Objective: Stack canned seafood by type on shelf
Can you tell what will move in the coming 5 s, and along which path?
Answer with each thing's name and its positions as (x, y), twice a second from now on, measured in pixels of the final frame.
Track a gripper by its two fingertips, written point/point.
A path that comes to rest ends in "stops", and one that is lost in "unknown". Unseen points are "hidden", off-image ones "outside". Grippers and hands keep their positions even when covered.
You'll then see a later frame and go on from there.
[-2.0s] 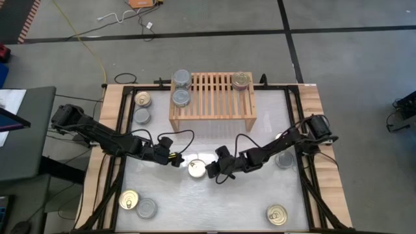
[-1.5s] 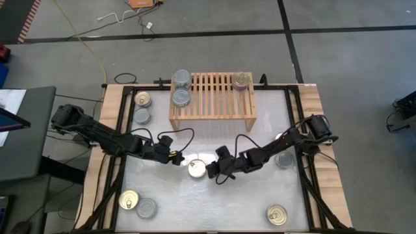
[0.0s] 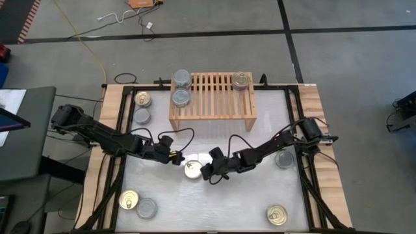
robot's left gripper: (180, 158)/(185, 159) (180, 159)/(185, 160) (179, 161)/(184, 163) (179, 160)/(184, 163) (179, 163)/(184, 164) (183, 169)/(188, 169) (189, 166)/(193, 167) (189, 165)/(193, 166) (186, 166)/(190, 166) (183, 171)/(188, 171) (184, 170)/(189, 169)

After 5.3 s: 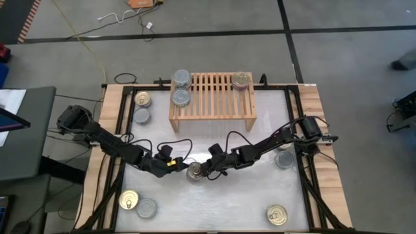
gold-lidded can with pink label: (195, 172) (195, 172) (195, 172) (195, 172) (196, 171) (196, 170) (196, 170) (197, 170) (198, 169) (202, 168) (214, 152)
robot's left gripper: (184, 167)/(189, 167) (184, 167)/(189, 167) (183, 166)/(189, 167) (182, 171)/(190, 171) (182, 170)/(190, 168) (189, 176)/(196, 173) (190, 175)/(197, 172) (191, 175)/(195, 173) (191, 174)/(195, 173) (194, 175)/(198, 173) (211, 162)/(213, 161)
robot's right gripper: (202, 166)/(203, 166) (202, 166)/(203, 166) (202, 166)/(203, 166) (202, 166)/(203, 166) (202, 165)/(203, 165) (202, 165)/(202, 165) (202, 165)/(202, 165) (202, 165)/(203, 165) (208, 160)/(209, 160) (227, 166)/(228, 166) (241, 176)/(241, 175)

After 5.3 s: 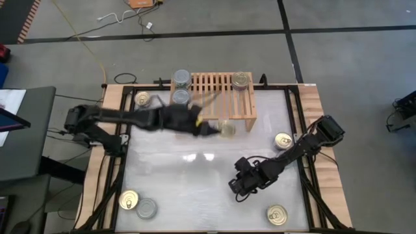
gold-lidded can with pink label: (226, 129) (234, 102) (242, 77) stops
robot's left gripper: (217, 131)/(220, 131) (224, 88)/(227, 87) (235, 79)/(239, 78) (235, 73)/(240, 73) (234, 76)/(239, 76) (235, 78)/(240, 78) (236, 75)/(241, 77) (236, 77)/(241, 81) (234, 75)/(239, 76) stops
robot's right gripper: (236, 176)/(237, 176) (235, 168)/(235, 168) (235, 163)/(236, 163) stops

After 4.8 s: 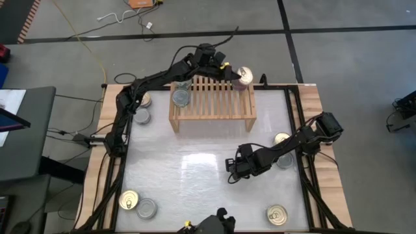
robot's left gripper: (236, 77)/(240, 77) (233, 79)/(238, 78) (234, 83)/(239, 82) (233, 83)/(238, 81) (231, 87)/(236, 85) (224, 80)/(229, 82) (212, 92)/(218, 97) (191, 105)/(196, 111) (177, 129)/(180, 137) (175, 147)/(179, 155) (168, 148)/(174, 155)
robot's right gripper: (237, 163)/(238, 162) (237, 163)/(238, 163) (237, 163)/(238, 163) (237, 164)/(237, 164) (235, 163)/(236, 163) (235, 163)/(235, 163) (233, 164)/(233, 164) (232, 167)/(232, 166) (226, 169)/(226, 168) stops

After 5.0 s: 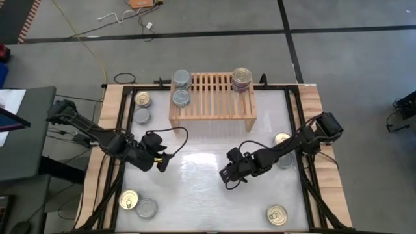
gold-lidded can with blue label: (277, 215) (277, 215) (277, 215) (277, 215) (277, 215) hidden (279, 220) (283, 219) (287, 218) (290, 218) hidden
robot's left gripper: (168, 148)/(174, 155) (158, 153)/(164, 160) (159, 150)/(163, 158) (161, 150)/(164, 157) (161, 152)/(166, 159) (164, 151)/(168, 158) stops
robot's right gripper: (225, 168)/(226, 168) (221, 164)/(222, 164) (241, 155)/(241, 155) (259, 154)/(259, 154) (281, 193)/(282, 193) (274, 226)/(274, 226) (243, 198)/(243, 198) (232, 185)/(233, 185) (271, 196)/(275, 192) (286, 221)/(290, 207) (294, 227)/(292, 211)

